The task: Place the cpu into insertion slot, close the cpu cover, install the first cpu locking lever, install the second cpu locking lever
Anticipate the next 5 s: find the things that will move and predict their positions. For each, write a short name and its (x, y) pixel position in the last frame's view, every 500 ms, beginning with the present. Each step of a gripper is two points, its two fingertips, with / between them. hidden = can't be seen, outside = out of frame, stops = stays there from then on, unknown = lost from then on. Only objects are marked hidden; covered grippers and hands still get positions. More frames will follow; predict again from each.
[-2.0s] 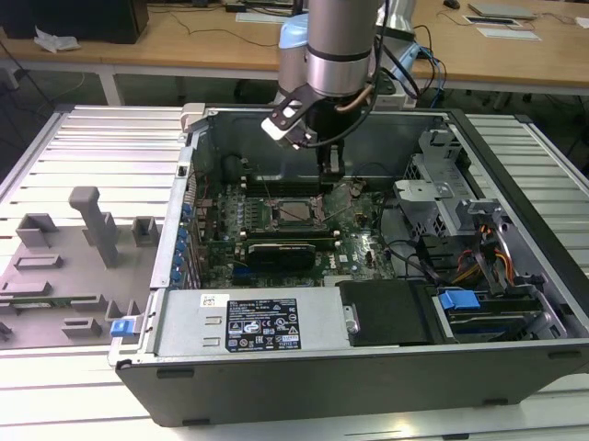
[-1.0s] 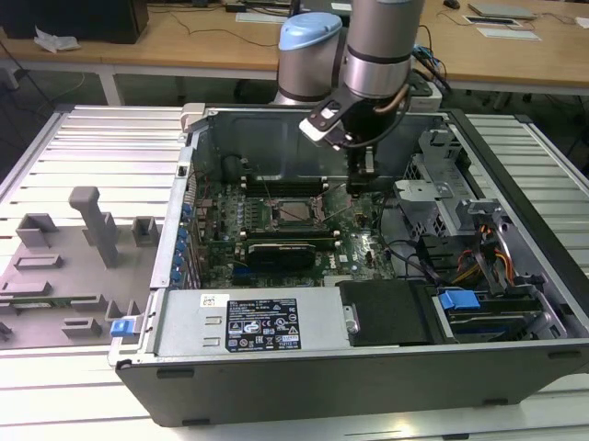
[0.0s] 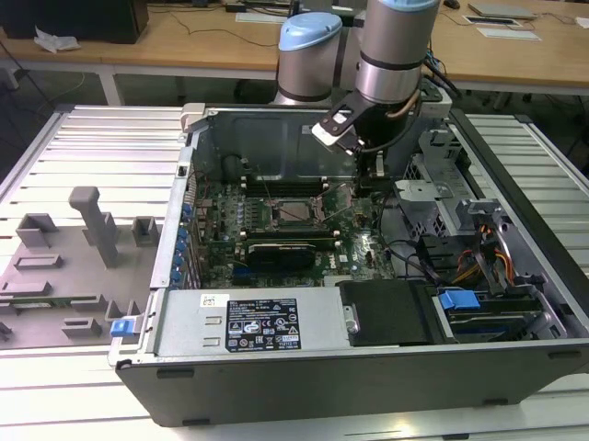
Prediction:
first metal CPU locking lever: (337, 213) (337, 213) (337, 213) (336, 213) (333, 211) (322, 204) (318, 202) (315, 202) (310, 208) (304, 213) (299, 218)
gripper: (362, 196)/(362, 195) (360, 199)/(360, 199) (360, 198)/(360, 198) (358, 198)/(358, 198) (351, 197)/(351, 197) (340, 195)/(340, 194) (333, 193)/(333, 193) (326, 192)/(326, 192) (321, 192)/(321, 192) (319, 193)/(319, 193) (316, 196)/(316, 196)

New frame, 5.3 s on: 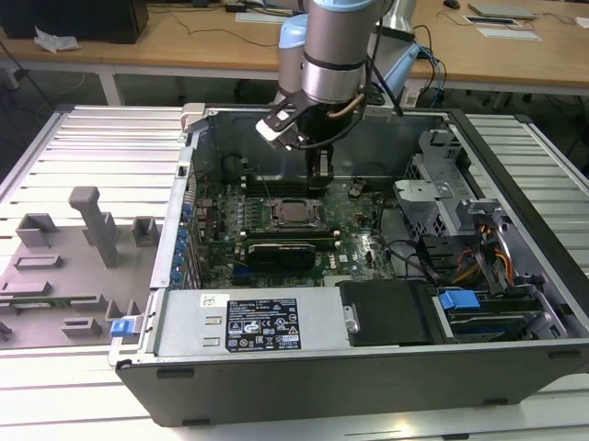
gripper: (312, 197)/(312, 197) (308, 199)/(308, 199) (298, 201)/(298, 201) stops

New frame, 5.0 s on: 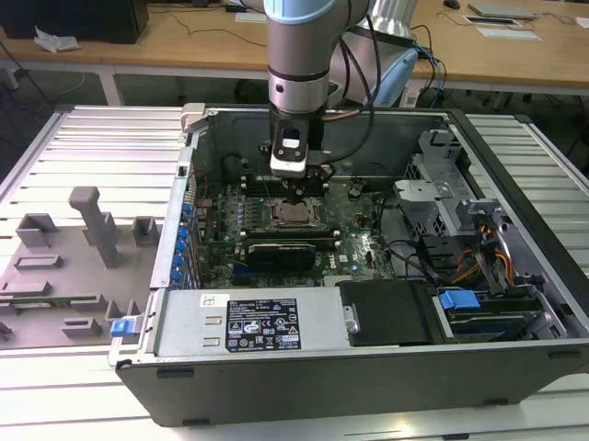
gripper: (296, 202)/(296, 202) (296, 202)/(295, 201) (296, 201)/(295, 201) (295, 201)/(295, 201) (295, 201)/(295, 201) (294, 200)/(294, 200) (294, 201)/(294, 201) (294, 206)/(293, 206) (293, 206)/(293, 206) (288, 207)/(288, 207) (285, 210)/(285, 210)

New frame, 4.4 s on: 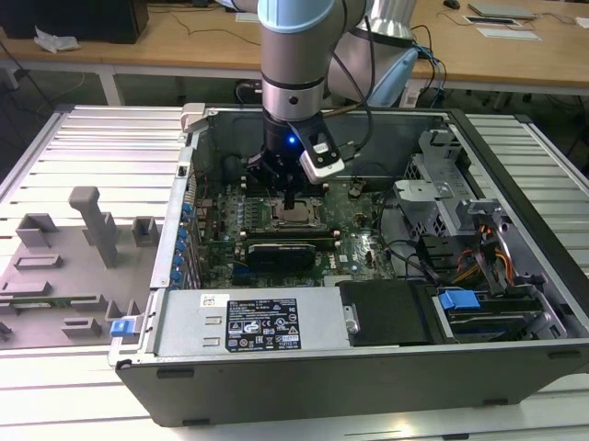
gripper: (289, 206)/(288, 206) (286, 209)/(285, 209) (282, 211)/(281, 211) (280, 213)/(280, 213) (278, 214)/(278, 214) (278, 214)/(278, 214) (281, 214)/(280, 214) (282, 213)/(281, 213) (282, 209)/(282, 209) (285, 209)/(285, 209) (296, 209)/(296, 209)

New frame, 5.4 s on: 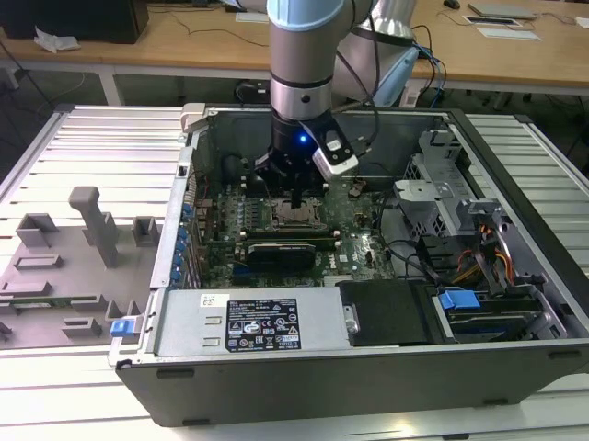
gripper: (297, 204)/(296, 204) (297, 194)/(297, 194) (297, 194)/(297, 194) (297, 194)/(297, 194) (297, 194)/(297, 194) (298, 191)/(297, 191) (295, 191)/(295, 191) (289, 190)/(289, 190) (280, 190)/(280, 190) (274, 190)/(273, 190) (272, 190)/(271, 190)

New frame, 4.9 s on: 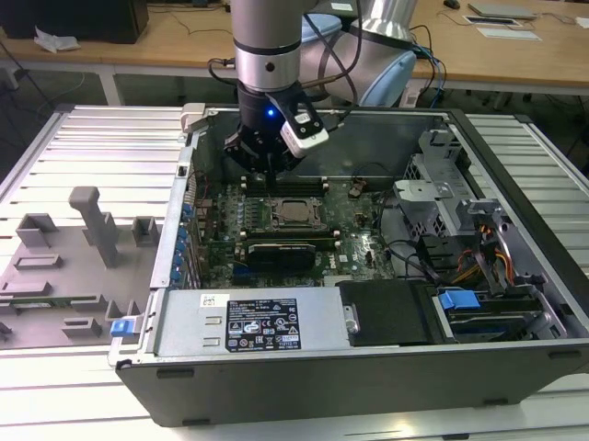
second metal CPU locking lever: (265, 185) (265, 185) (265, 185) (265, 185) (265, 185) (265, 185) (266, 184) (267, 184) (274, 184) (282, 187) (290, 191)
gripper: (272, 190)/(272, 190) (272, 189)/(271, 189) (269, 188)/(269, 188) (263, 187)/(262, 187) (257, 184)/(257, 184) (253, 181)/(253, 181) (254, 173)/(253, 173) (255, 171)/(255, 171) (266, 171)/(266, 171) (286, 172)/(286, 172) (289, 173)/(289, 173)

